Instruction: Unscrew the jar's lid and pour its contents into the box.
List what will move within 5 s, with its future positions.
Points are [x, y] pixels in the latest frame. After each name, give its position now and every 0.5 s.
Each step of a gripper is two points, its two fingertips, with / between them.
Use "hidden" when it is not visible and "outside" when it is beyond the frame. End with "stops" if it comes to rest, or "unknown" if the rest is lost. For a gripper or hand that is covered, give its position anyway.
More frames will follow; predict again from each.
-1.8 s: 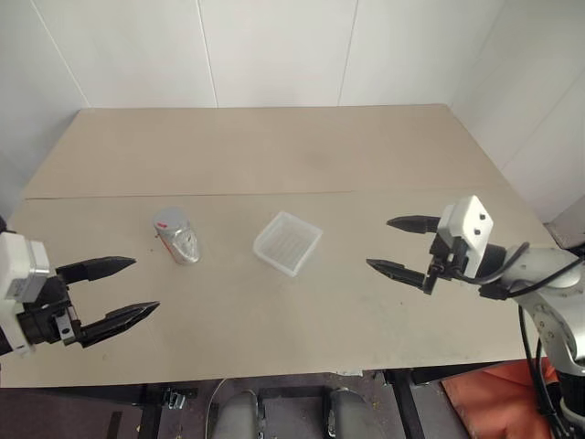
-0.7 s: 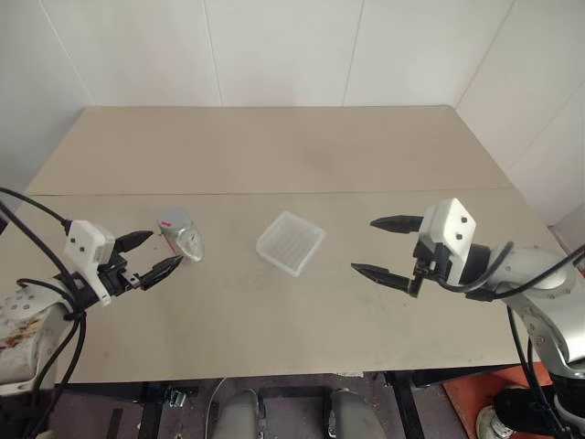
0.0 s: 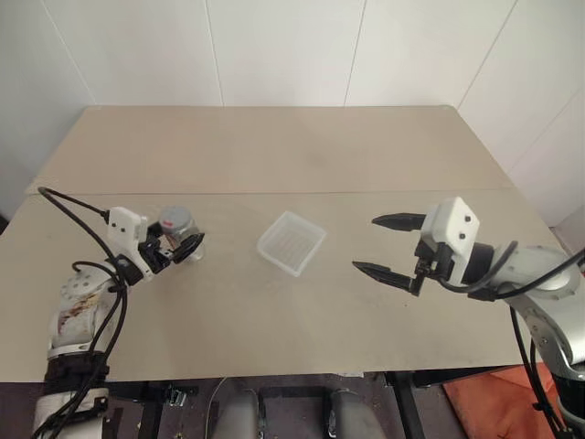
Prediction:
silver jar: [184, 238] [208, 235] [232, 231] [239, 227] [243, 232] [236, 231] [243, 227] [235, 227] [229, 225] [230, 223] [221, 221]
grey lid with red mark: [175, 219] [199, 212] [223, 205] [231, 201] [234, 204] [225, 203] [234, 199] [227, 200] [221, 199] [221, 197] [212, 194]
left gripper: [177, 216]/[205, 233] [213, 215]/[230, 235] [249, 214]/[255, 236] [255, 209]/[261, 231] [260, 216]/[264, 243] [256, 213]/[258, 239] [260, 209]/[265, 233] [250, 209]/[256, 232] [245, 207]/[251, 231] [246, 206]/[252, 230] [240, 202]/[244, 227]
right gripper: [371, 220]/[352, 262] [309, 196]/[290, 240] [247, 172]/[229, 217] [232, 181]/[216, 215] [218, 185]/[229, 222] [250, 173]/[254, 218] [232, 163]/[214, 211] [231, 167]/[209, 212] [230, 159]/[212, 205] [213, 163]/[195, 212] [230, 165]/[215, 210]

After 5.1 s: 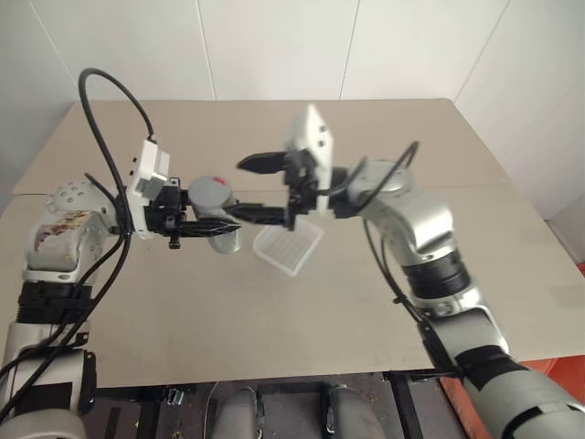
silver jar: [218, 220] [224, 226] [227, 227] [226, 225] [225, 227] [226, 228] [227, 228] [228, 224] [243, 199] [268, 167] [289, 181]
grey lid with red mark: [209, 193] [214, 200] [218, 200] [217, 199] [216, 201] [217, 202] [218, 203] [303, 190] [348, 228] [355, 256] [356, 262]
left gripper: [238, 201]/[241, 226] [242, 208]/[245, 233] [246, 209]/[249, 234] [245, 209]/[248, 233] [244, 211]/[246, 235] [245, 211]/[247, 236] [245, 212]/[248, 237] [246, 208]/[251, 231] [261, 188]/[268, 205] [286, 162]/[294, 169] [305, 178]/[313, 184]
right gripper: [236, 165]/[222, 209] [228, 172]/[207, 224] [212, 171]/[191, 218] [232, 172]/[215, 217] [254, 173]/[238, 217] [229, 172]/[212, 221] [210, 181]/[197, 219] [299, 174]/[282, 196] [341, 206]/[323, 229] [339, 220]/[321, 251] [331, 211]/[313, 246]

